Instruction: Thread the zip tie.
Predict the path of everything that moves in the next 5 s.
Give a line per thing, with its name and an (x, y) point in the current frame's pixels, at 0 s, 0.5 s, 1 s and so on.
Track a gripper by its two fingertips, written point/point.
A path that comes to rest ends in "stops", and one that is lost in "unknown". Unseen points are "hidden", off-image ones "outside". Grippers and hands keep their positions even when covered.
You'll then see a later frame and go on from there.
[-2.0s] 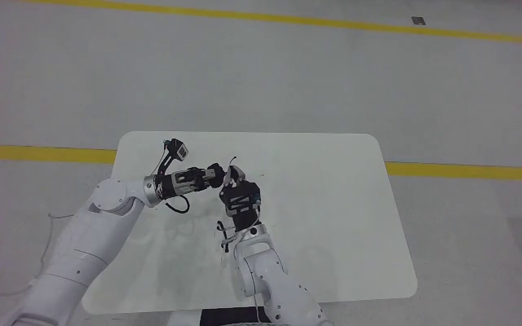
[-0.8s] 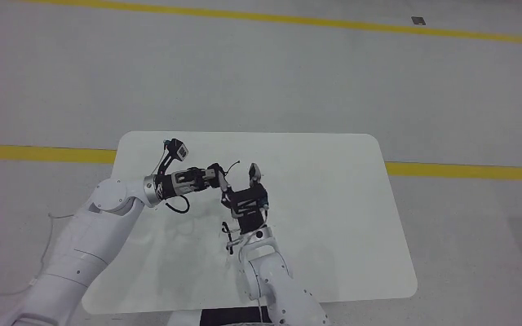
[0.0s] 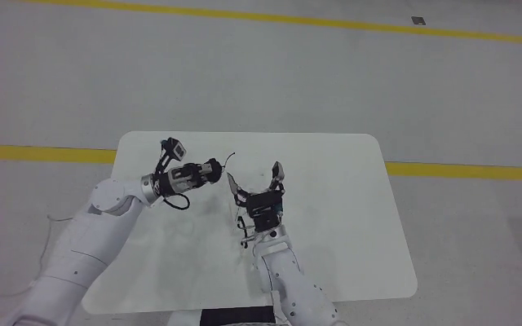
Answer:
black zip tie: (226, 164) (207, 156) (211, 156) (213, 153) (216, 155) (217, 156) (217, 156) (217, 156) (219, 157) (219, 162) (220, 164)
black zip tie: (215, 170) (199, 163) (202, 164) (204, 161) stops
robot's left gripper: (221, 166)/(221, 166) (202, 162)/(201, 162) (207, 160)/(207, 160) (212, 158)/(211, 158) stops
robot's right gripper: (225, 175)/(280, 162) (226, 182)/(277, 157) (219, 187)/(267, 157) (206, 194)/(251, 158) (209, 189)/(254, 155) (211, 182)/(239, 160) (210, 176)/(225, 165) (212, 174)/(222, 166) (218, 170)/(219, 169) (220, 169)/(220, 168) (226, 168)/(226, 167)

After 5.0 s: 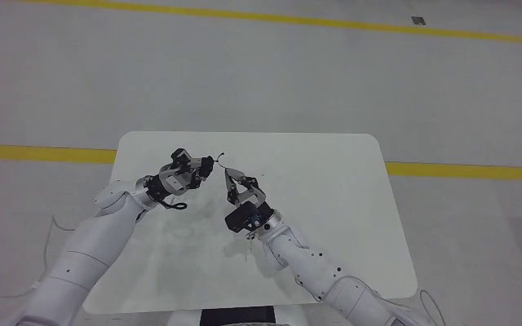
black zip tie: (220, 164) (223, 165) (226, 166) stops
robot's right gripper: (226, 168)/(226, 167) (228, 167)/(229, 167) (230, 168)/(230, 167) (231, 168)/(232, 168) (231, 169)/(232, 168) (232, 169)/(232, 168) (236, 168)/(236, 168) (235, 169)/(241, 165) (235, 185)/(276, 157) (239, 187)/(281, 158) (273, 174)/(310, 152)

